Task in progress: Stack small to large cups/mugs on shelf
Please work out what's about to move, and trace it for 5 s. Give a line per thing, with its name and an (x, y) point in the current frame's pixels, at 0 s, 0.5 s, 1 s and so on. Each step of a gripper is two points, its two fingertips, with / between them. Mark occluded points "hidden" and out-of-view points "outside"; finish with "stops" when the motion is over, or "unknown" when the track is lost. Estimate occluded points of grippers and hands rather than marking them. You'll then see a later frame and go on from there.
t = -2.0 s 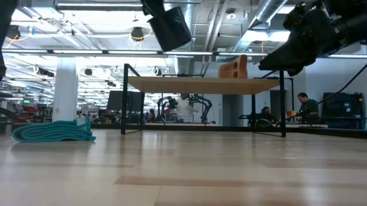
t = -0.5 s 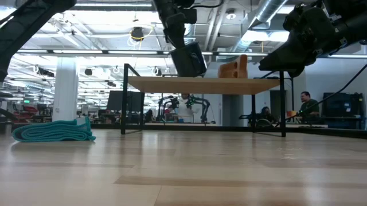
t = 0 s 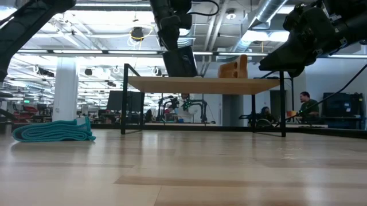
black mug: (180, 63) (176, 62) (173, 62) (171, 62) (171, 63) (173, 64) (175, 64) (177, 64) (179, 65) stops
robot's left gripper: (177, 58)/(177, 58) (171, 63)/(171, 63) (166, 64)/(166, 64) (170, 64)/(170, 63) (170, 65)/(170, 64) (172, 65)/(172, 65) (174, 66)/(175, 65) (182, 64)/(183, 63) (188, 61)/(189, 60) (193, 59)/(194, 58) (195, 58)/(197, 56)

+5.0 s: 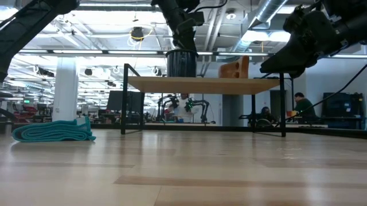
black mug: (182, 65) (182, 65) (182, 65) (182, 65) (182, 65) (182, 65) (184, 65) (189, 65) (195, 65) stops
robot's left gripper: (195, 58)/(197, 56) (188, 36)/(189, 34) (175, 15)/(176, 12) (162, 17)/(164, 14) (154, 41)/(156, 37) (161, 66)/(163, 63) (164, 61)/(166, 58) (167, 64)/(169, 61) (176, 69)/(178, 65) (166, 72)/(168, 70) (149, 35)/(150, 31)

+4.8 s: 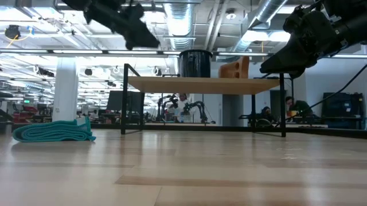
wooden shelf with black frame: (204, 90) (204, 90) (204, 90) (204, 90) (204, 90) (204, 90) (203, 90) (201, 90) (200, 90) (193, 90) (193, 90)
robot's left gripper: (158, 45)/(160, 42) (136, 35)/(136, 31) (127, 20)/(122, 14) (130, 24)/(128, 21) (114, 45)/(114, 45) (115, 52)/(114, 51) (117, 61)/(117, 61) (113, 54)/(113, 54) (111, 56)/(111, 56) stops
robot's right gripper: (261, 67)/(260, 71) (259, 62)/(258, 67) (258, 60)/(257, 65) (259, 59)/(258, 65) (262, 58)/(260, 63) (258, 78)/(258, 80) (258, 79)/(257, 81) (257, 74)/(256, 77) (261, 62)/(258, 68) (292, 46)/(286, 54) outside

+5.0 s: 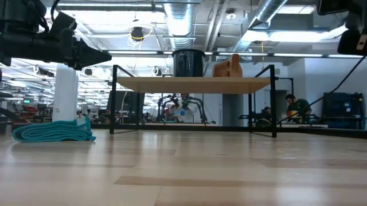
robot's left gripper: (111, 58)/(111, 58) (111, 58)/(111, 58) (111, 59)/(111, 59) (111, 64)/(111, 64) (110, 66)/(110, 66) (110, 68)/(110, 68) (110, 67)/(110, 67) (109, 71)/(109, 71) stops

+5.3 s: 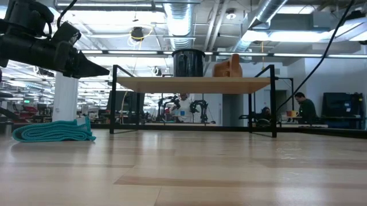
white mug: hidden (341, 96) (257, 80) (217, 64) (193, 74) (166, 85) (139, 96) (133, 100) (135, 107) stops
robot's right gripper: outside outside (279, 88)/(279, 89) (237, 63)/(238, 63) (188, 61)/(188, 62) (149, 80)/(149, 80) (156, 88)/(157, 89) (158, 90)/(161, 92) (157, 89)/(162, 93) (160, 53)/(168, 63) outside

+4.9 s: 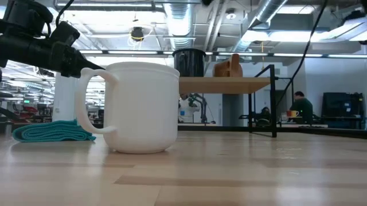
robot's left gripper: (108, 71)/(108, 71) (106, 77)/(106, 77) (108, 72)/(108, 72) (109, 60)/(109, 60) (110, 55)/(110, 55) (111, 52)/(111, 52) (111, 57)/(111, 57) (111, 55)/(111, 55) (108, 38)/(106, 37) (111, 34)/(108, 32) (119, 39)/(115, 37)
robot's right gripper: (202, 5)/(204, 9) outside (267, 17)/(267, 18) (271, 42)/(271, 43) (275, 49)/(274, 50) (274, 55)/(273, 56) (273, 65)/(272, 66) (271, 64)/(270, 65) (270, 65)/(270, 66) (269, 69)/(269, 70) (271, 69)/(271, 70)

